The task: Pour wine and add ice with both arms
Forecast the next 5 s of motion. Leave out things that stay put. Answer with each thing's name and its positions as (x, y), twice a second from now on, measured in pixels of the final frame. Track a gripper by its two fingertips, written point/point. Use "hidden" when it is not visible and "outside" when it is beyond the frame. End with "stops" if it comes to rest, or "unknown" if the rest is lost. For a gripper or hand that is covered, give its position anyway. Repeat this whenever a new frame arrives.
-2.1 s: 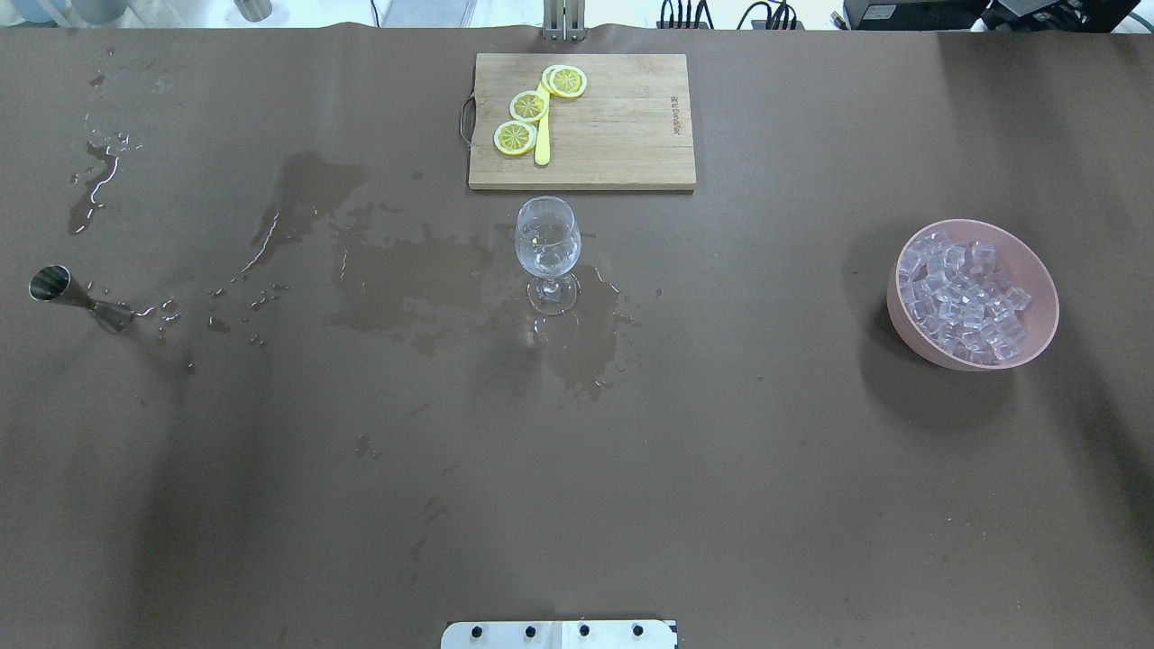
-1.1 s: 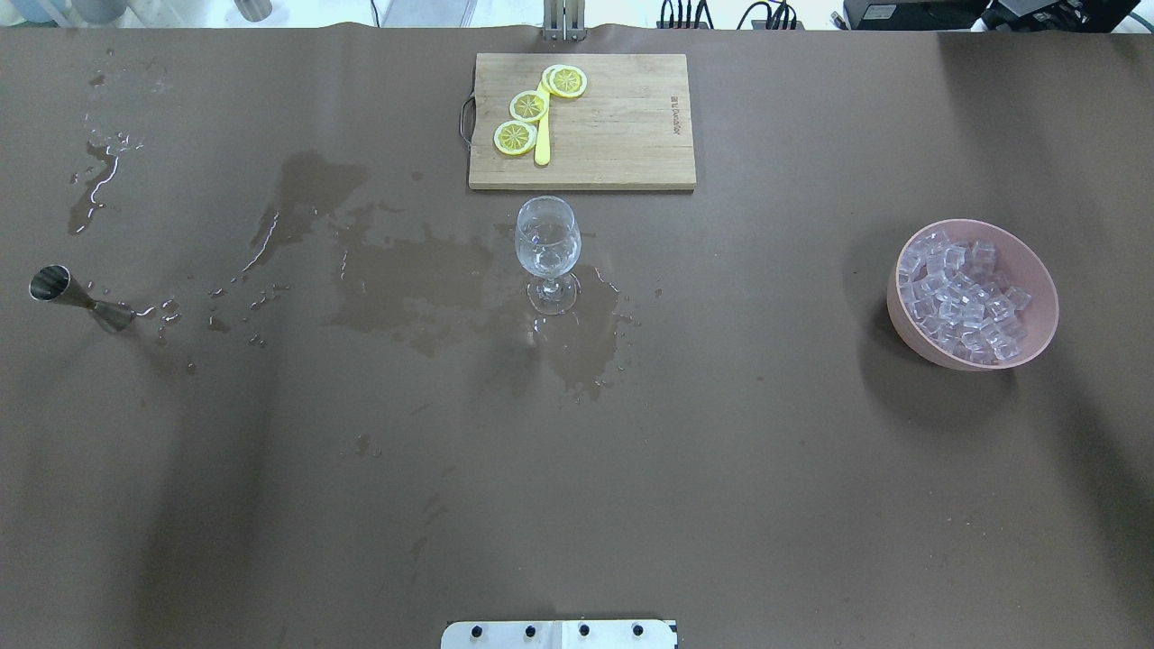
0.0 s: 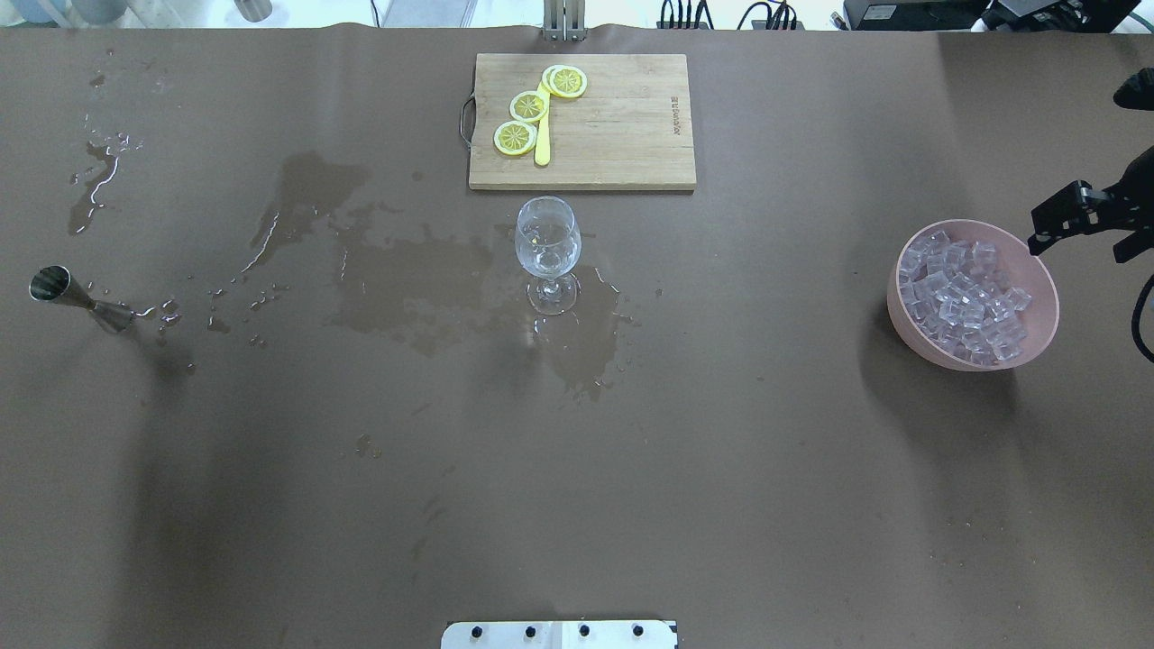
robot's left gripper: outside outside outside outside/(27, 306) (13, 301)/(54, 327) (34, 316)/(75, 342) (37, 305)/(80, 332) (60, 308)/(106, 334) (55, 297)/(104, 322) (61, 287)/(110, 311) (75, 284)/(119, 305)
robot's right gripper: (1031, 253)/(1111, 259) (980, 248)/(1057, 255) (971, 253)/(1047, 259) (960, 268)/(1034, 273) (943, 286)/(1013, 291) (927, 296)/(995, 302) (928, 301)/(992, 305) (936, 302)/(994, 306) (938, 303)/(990, 307) (937, 305)/(980, 308) (935, 306)/(978, 309)

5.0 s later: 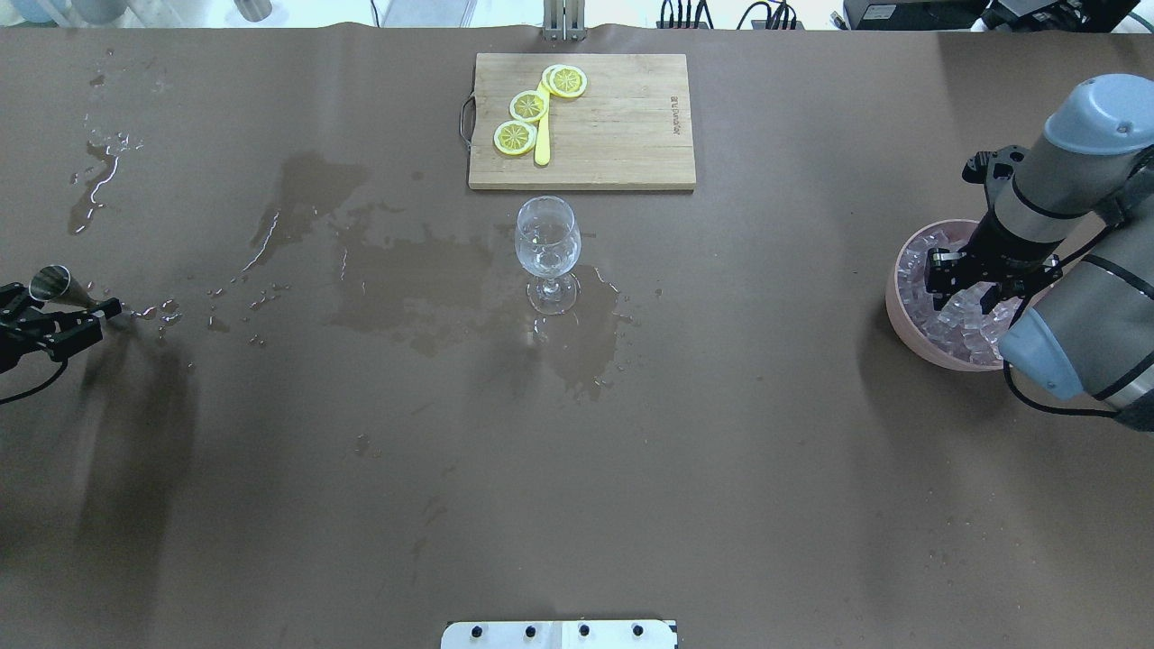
steel jigger: (83, 299) (83, 299) (82, 299) (81, 299) (81, 299) (83, 296) (89, 296) (120, 294) (189, 251) (255, 205) (320, 172)
clear ice cube: (961, 297) (961, 297) (961, 297) (961, 297) (961, 297) (961, 297) (963, 299) (970, 291) (985, 273) (991, 259) (991, 247)
robot's left gripper: (76, 284)/(119, 305) (88, 286)/(123, 303) (87, 290)/(115, 304) (91, 292)/(111, 301) (94, 292)/(110, 300) (97, 293)/(109, 299) (102, 291)/(113, 297) (134, 287)/(144, 294) (206, 251)/(217, 258) (272, 206)/(284, 212) (340, 166)/(353, 170)
robot's right gripper: (935, 306)/(978, 309) (938, 306)/(972, 308) (940, 294)/(973, 297) (941, 291)/(975, 294) (935, 298)/(977, 301) (941, 304)/(978, 307) (946, 305)/(969, 306) (952, 291)/(974, 293) (968, 271)/(991, 273) (977, 256)/(1000, 259) (974, 246)/(998, 248)

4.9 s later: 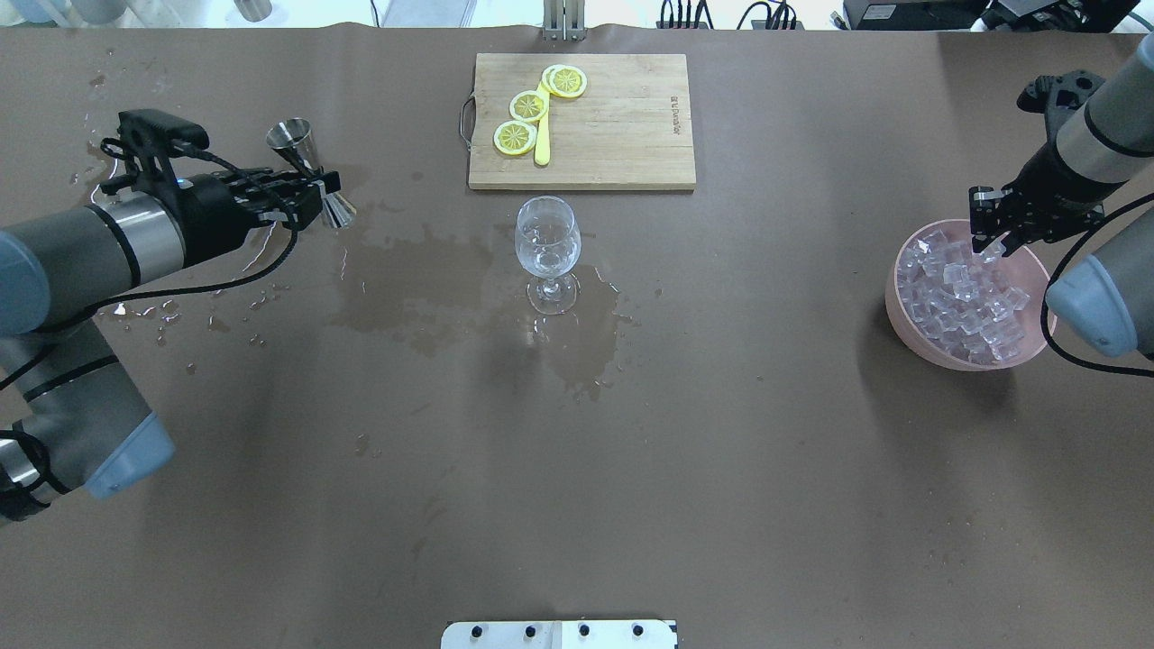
steel jigger: (312, 173) (343, 170) (378, 168) (419, 169) (443, 171) (452, 167) (463, 176) (475, 193) (484, 198) stops
clear ice cube: (990, 251) (994, 239) (999, 230) (1006, 229) (1014, 225) (1018, 224) (1021, 224) (1024, 223) (1027, 220) (1023, 217) (1012, 209)
robot's left gripper: (327, 175)/(339, 179) (359, 161)/(373, 166) (393, 174)/(407, 181) (436, 173)/(451, 185) (446, 171)/(461, 184) (451, 166)/(465, 180) (453, 165)/(465, 180) (468, 188)/(479, 203) (479, 188)/(489, 204) stops
robot's right gripper: (975, 249)/(998, 252) (974, 233)/(997, 236) (980, 227)/(1004, 231) (987, 226)/(1011, 231) (996, 220)/(1020, 225) (1000, 219)/(1025, 224) (1002, 219)/(1027, 224) (1006, 218)/(1031, 223) (1008, 215)/(1033, 220) (1005, 214)/(1030, 220) (993, 206)/(1018, 212)

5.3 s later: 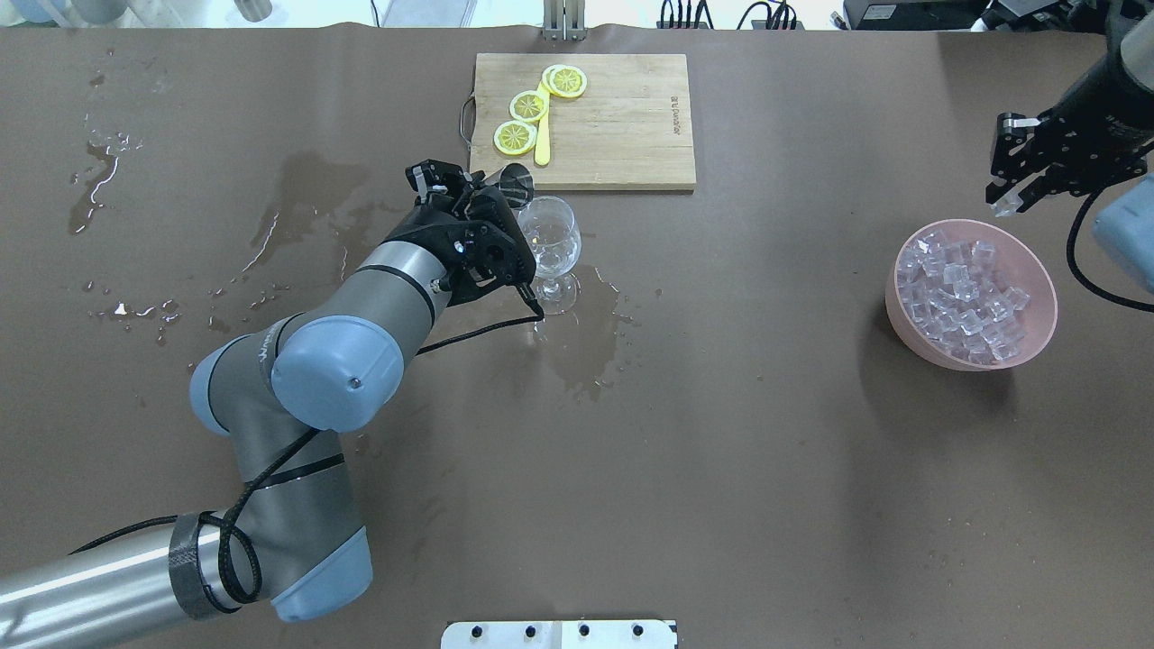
steel jigger: (485, 189) (482, 182) (481, 179) (482, 178) (484, 175) (487, 164) (489, 159) (485, 154) (483, 147) (486, 144) (459, 145)
clear ice cube: (1006, 204) (996, 193) (993, 189) (991, 189) (989, 187) (985, 185) (976, 180) (965, 175) (952, 167) (929, 156) (862, 131)
robot's left gripper: (478, 177)/(487, 194) (473, 169)/(480, 186) (474, 161)/(480, 178) (472, 162)/(478, 179) (473, 159)/(478, 176) (482, 145)/(485, 163) (484, 142)/(485, 159) (479, 135)/(479, 152) (477, 130)/(476, 147) (485, 123)/(487, 141) (472, 135)/(481, 153)
robot's right gripper: (988, 200)/(1013, 206) (976, 187)/(1002, 193) (973, 184)/(998, 191) (972, 184)/(998, 191) (971, 183)/(997, 190) (965, 179)/(992, 185) (957, 175)/(983, 181) (946, 171)/(972, 178) (933, 163)/(961, 170) (912, 154)/(940, 160) (853, 127)/(881, 134)

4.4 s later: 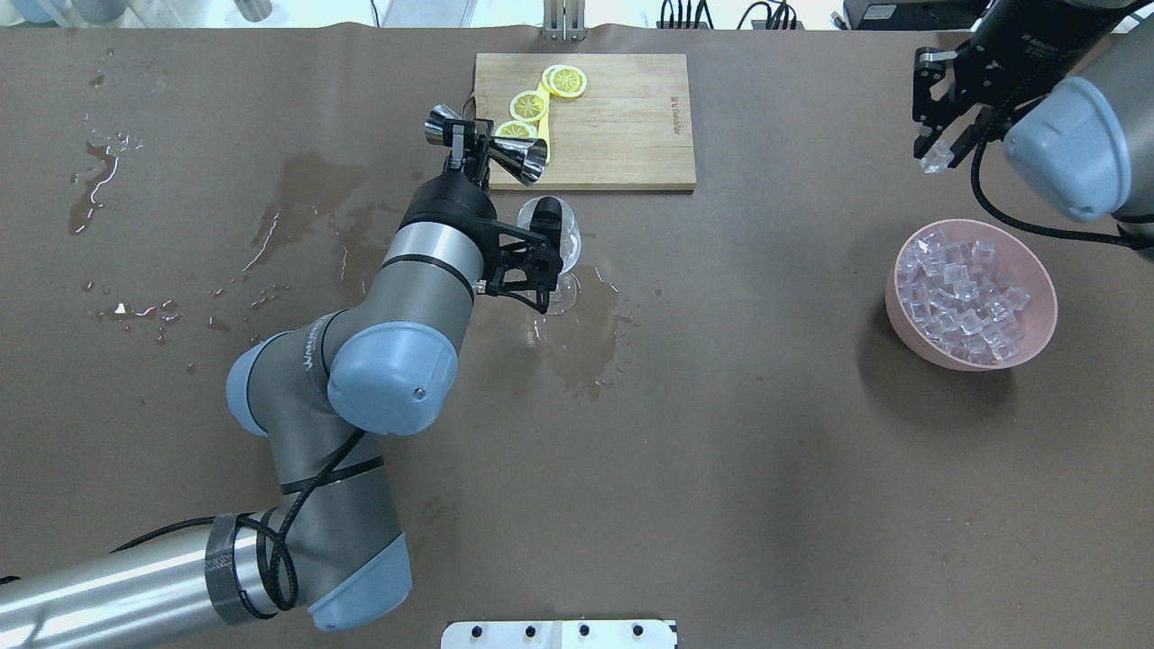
steel jigger: (489, 144) (462, 145) (415, 156) (323, 184) (215, 199) (123, 215) (64, 238) (55, 260) (71, 272) (75, 279) (73, 282)
clear ice cube: (936, 159) (869, 134) (796, 115) (730, 108) hidden hidden hidden hidden hidden hidden hidden
robot's left gripper: (484, 124)/(484, 142) (477, 135)/(485, 153) (417, 141)/(429, 157) (331, 180)/(345, 193) (215, 197)/(230, 208) (137, 207)/(151, 216) (80, 231)/(94, 240) (70, 257)/(84, 265) (92, 271)/(104, 278) (92, 276)/(104, 283) (88, 281)/(100, 288)
robot's right gripper: (916, 155)/(943, 162) (862, 130)/(890, 137) (785, 110)/(812, 118) (694, 106)/(722, 113) (593, 130)/(620, 134) (540, 160)/(566, 163) (545, 182)/(570, 184) (551, 193)/(576, 195) (542, 209)/(567, 211) (540, 214)/(564, 216) (527, 209)/(574, 213)

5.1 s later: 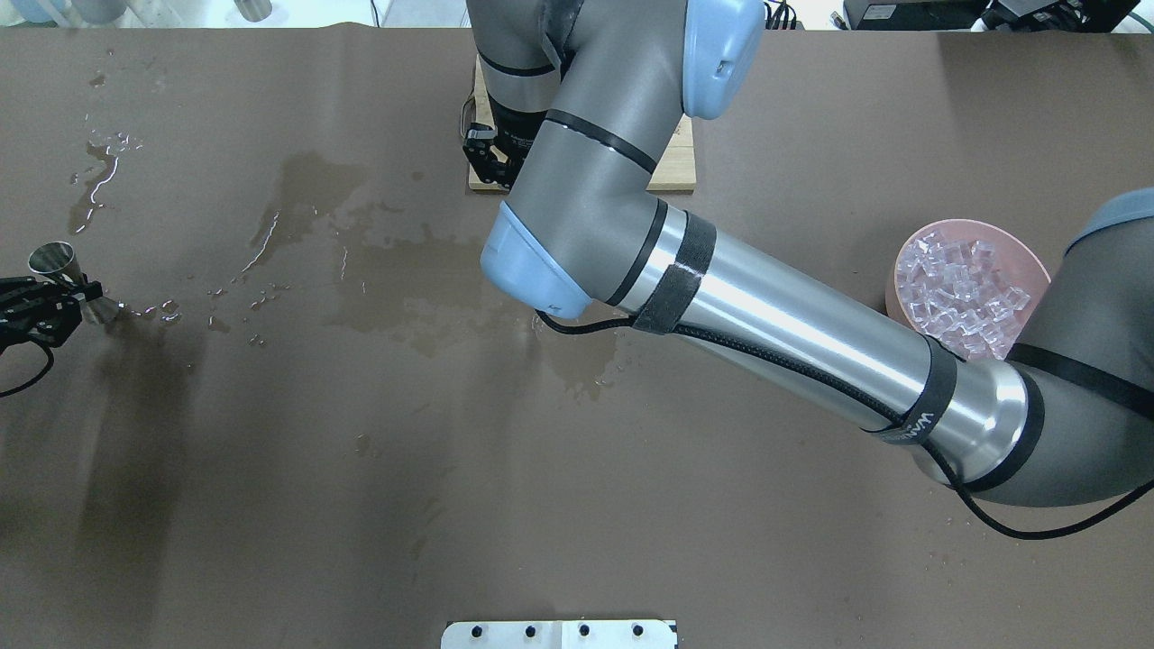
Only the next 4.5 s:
robot's left gripper: (88, 281)/(100, 288) (88, 280)/(100, 288) (86, 281)/(98, 288) (87, 280)/(99, 287) (84, 278)/(102, 289) (76, 275)/(104, 292) (33, 280)/(83, 310) outside outside outside
robot's right gripper: (524, 197)/(579, 202) (623, 109)/(685, 121) (926, 105)/(989, 107) (1130, 109)/outside outside outside outside outside outside outside

